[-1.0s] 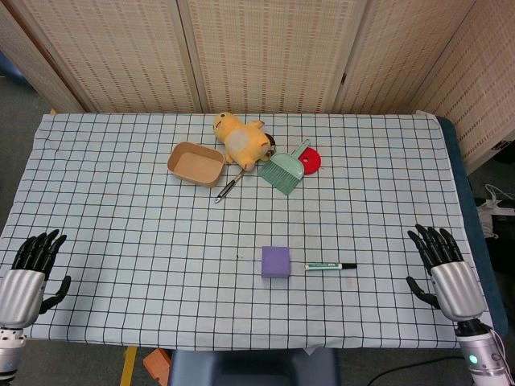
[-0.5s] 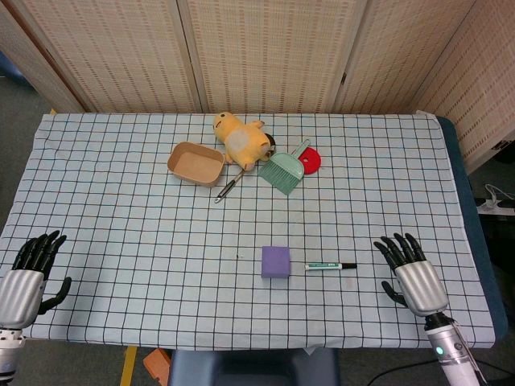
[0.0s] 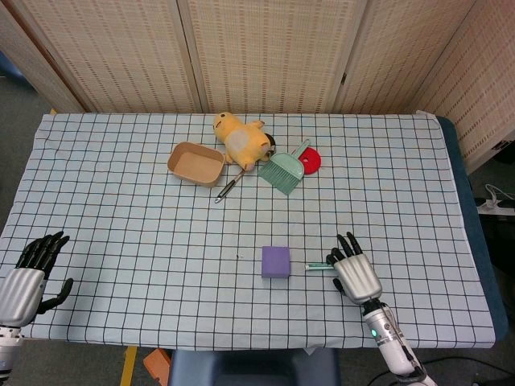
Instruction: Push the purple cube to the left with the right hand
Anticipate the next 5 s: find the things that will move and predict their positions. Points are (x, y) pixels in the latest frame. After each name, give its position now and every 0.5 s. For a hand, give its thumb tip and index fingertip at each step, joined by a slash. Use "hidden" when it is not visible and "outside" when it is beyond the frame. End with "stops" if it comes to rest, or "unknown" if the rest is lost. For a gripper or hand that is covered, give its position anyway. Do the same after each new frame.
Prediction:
purple cube: (275, 262) (275, 262) (275, 262) (275, 262) (275, 262) (274, 262) (246, 259) (211, 254) (192, 250) stops
green and white marker with black cap: (331, 266) (331, 266) (331, 270) (332, 272) (334, 266) (316, 267) (286, 263) (251, 258) (240, 254) (288, 247) (319, 254)
left robot hand: (71, 279)/(68, 236) (70, 279)/(68, 236) (68, 278)/(66, 236) (67, 278)/(65, 235) (67, 278)/(64, 235) (66, 278)/(63, 235) (65, 277)/(61, 234) (62, 275)/(58, 233) (61, 275)/(56, 232) (62, 276)/(57, 233) (66, 277)/(63, 234)
right robot hand: (335, 279)/(328, 258) (329, 274)/(323, 254) (325, 274)/(319, 255) (324, 274)/(320, 257) (326, 266)/(323, 250) (309, 267)/(305, 251) (280, 265)/(274, 248) (245, 260)/(238, 242) (235, 256)/(228, 238) (281, 249)/(276, 232) (317, 264)/(305, 234)

